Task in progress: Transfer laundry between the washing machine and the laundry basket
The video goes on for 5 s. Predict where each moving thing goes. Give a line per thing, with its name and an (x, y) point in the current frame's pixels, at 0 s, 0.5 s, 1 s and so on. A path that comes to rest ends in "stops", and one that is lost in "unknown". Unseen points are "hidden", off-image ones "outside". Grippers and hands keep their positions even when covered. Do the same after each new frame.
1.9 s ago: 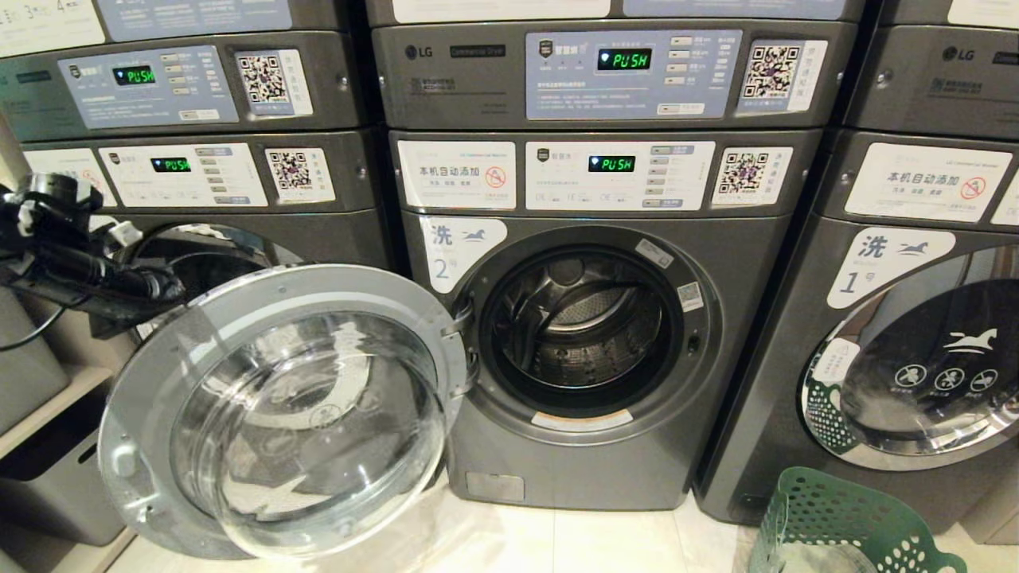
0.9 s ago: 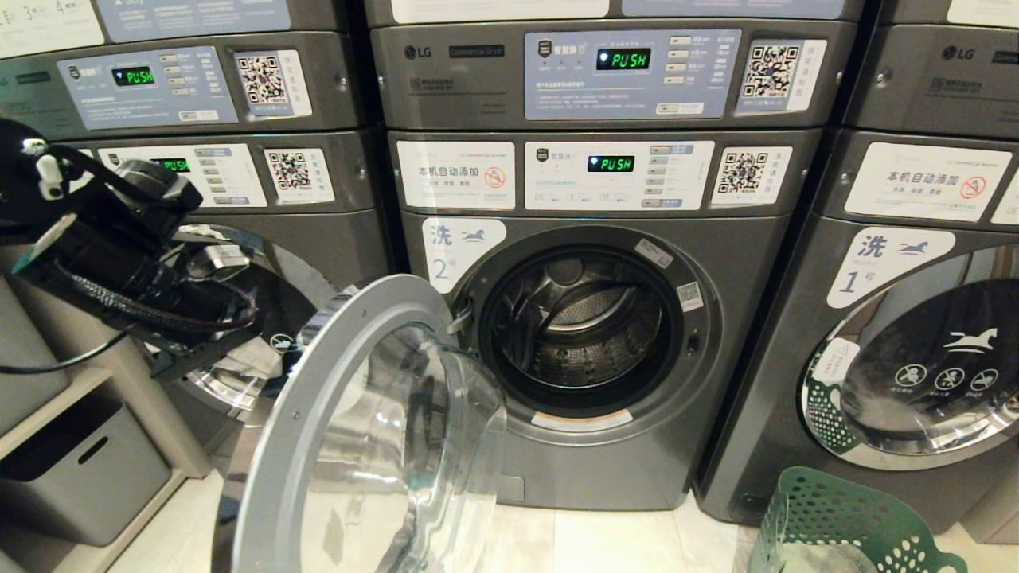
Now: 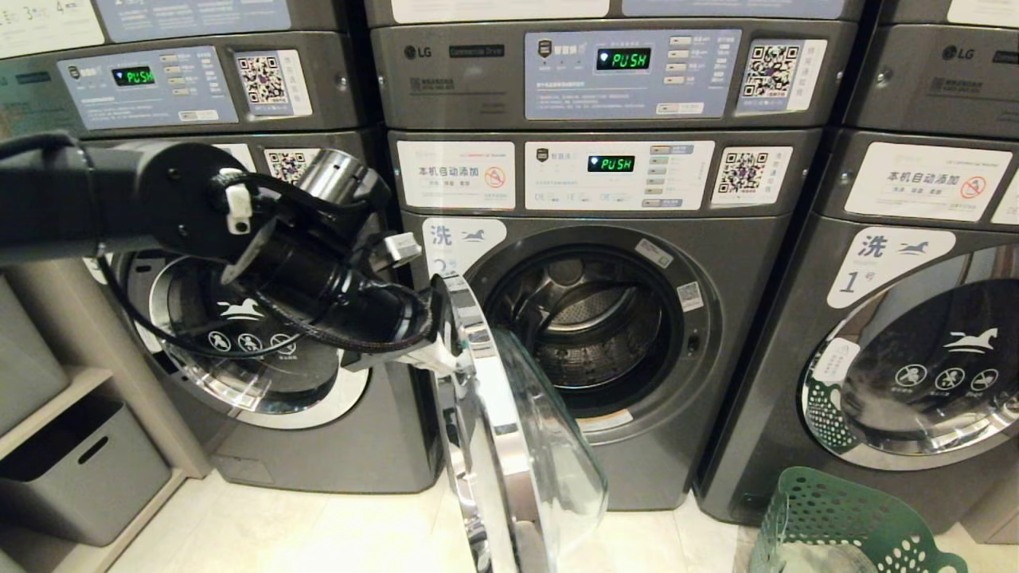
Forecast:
round chrome-rimmed washing machine door: (514, 446) (562, 423) (585, 397) (592, 384) (591, 388) (591, 385) (591, 381) (590, 376) (588, 358) (586, 348) (585, 344)
robot's left gripper: (441, 357) (510, 344) (461, 271) (131, 280) outside stops
robot's right gripper: outside outside outside (946, 468) (777, 433) (738, 433) (728, 438) (716, 435) (712, 397) (728, 382) (733, 377)

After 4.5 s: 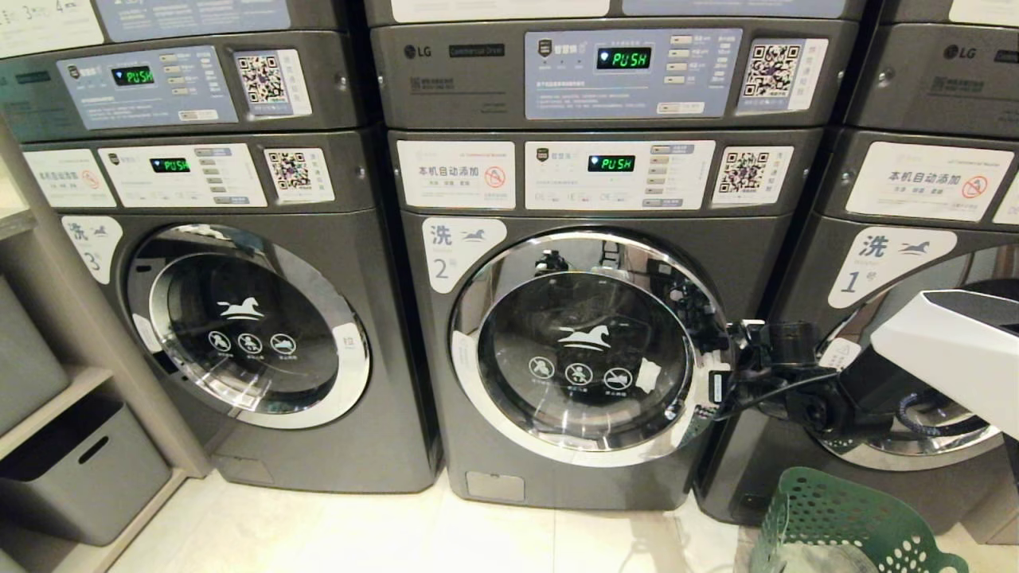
robot's right gripper: (730, 381) (732, 377) (723, 364) (710, 356) (710, 349) (711, 343) (724, 353) (786, 350) (942, 494) outside outside

